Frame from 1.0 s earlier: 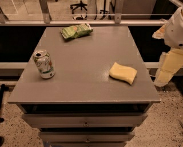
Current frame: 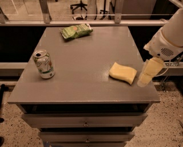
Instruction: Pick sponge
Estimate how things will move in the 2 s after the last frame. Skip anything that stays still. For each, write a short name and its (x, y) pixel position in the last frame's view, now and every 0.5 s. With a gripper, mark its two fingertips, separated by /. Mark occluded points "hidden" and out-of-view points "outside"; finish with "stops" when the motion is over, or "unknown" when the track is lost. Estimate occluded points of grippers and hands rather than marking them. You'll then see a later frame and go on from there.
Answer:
yellow sponge: (123, 73) (123, 73) (123, 73) (121, 71) (118, 66)
robot gripper: (141, 85)/(141, 75) (133, 85)/(135, 74) (126, 86)/(130, 72) (122, 79)/(125, 71) (121, 72)/(122, 67)

